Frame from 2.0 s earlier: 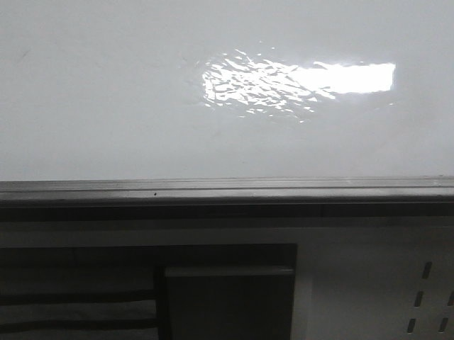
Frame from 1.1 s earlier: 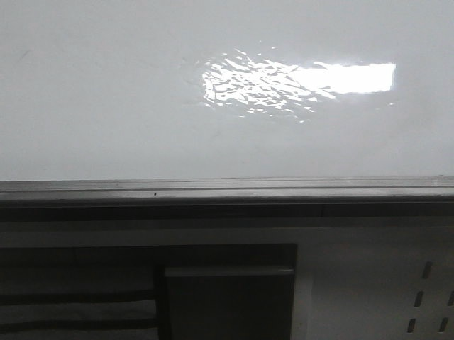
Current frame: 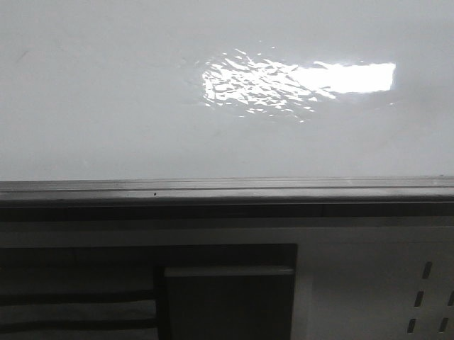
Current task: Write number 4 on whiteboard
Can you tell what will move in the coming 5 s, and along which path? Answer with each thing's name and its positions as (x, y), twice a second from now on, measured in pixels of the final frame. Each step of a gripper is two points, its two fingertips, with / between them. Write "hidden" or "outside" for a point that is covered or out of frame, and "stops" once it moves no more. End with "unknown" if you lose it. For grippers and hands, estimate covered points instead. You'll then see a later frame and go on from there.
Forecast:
tape-wrapped black marker: hidden hidden hidden hidden hidden hidden hidden (37, 13) (209, 12) (224, 15) (239, 19)
robot's left gripper: outside outside outside outside outside outside outside (14, 11)/(20, 12) (212, 4)/(213, 7) (238, 17)/(240, 20) (238, 16)/(240, 20)

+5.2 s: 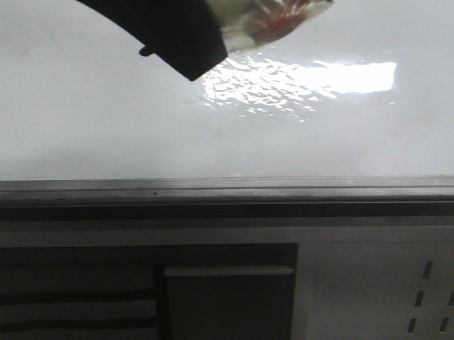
tape-wrapped black marker: (245, 20) hidden (365, 8) (298, 25) (270, 89) (276, 82) (275, 42) (266, 13) (270, 14) (273, 16) (277, 17)
robot's left gripper: (235, 17)/(237, 22) outside outside outside outside outside outside outside/(155, 1) outside/(284, 17) (274, 8)/(278, 14) (267, 11)/(271, 16)
robot's right gripper: outside outside outside outside (291, 61)/(301, 62) (339, 56)/(347, 58) (308, 114)/(316, 115) outside outside outside outside

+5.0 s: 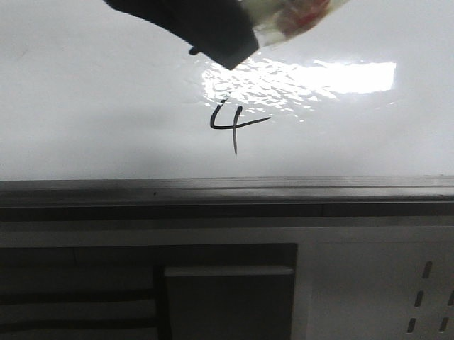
tape-wrapped black marker: (277, 17) (81, 25) hidden hidden (1, 42) stops
robot's left gripper: (267, 11)/(271, 16) (30, 13)/(38, 14) outside outside outside outside outside outside outside stops

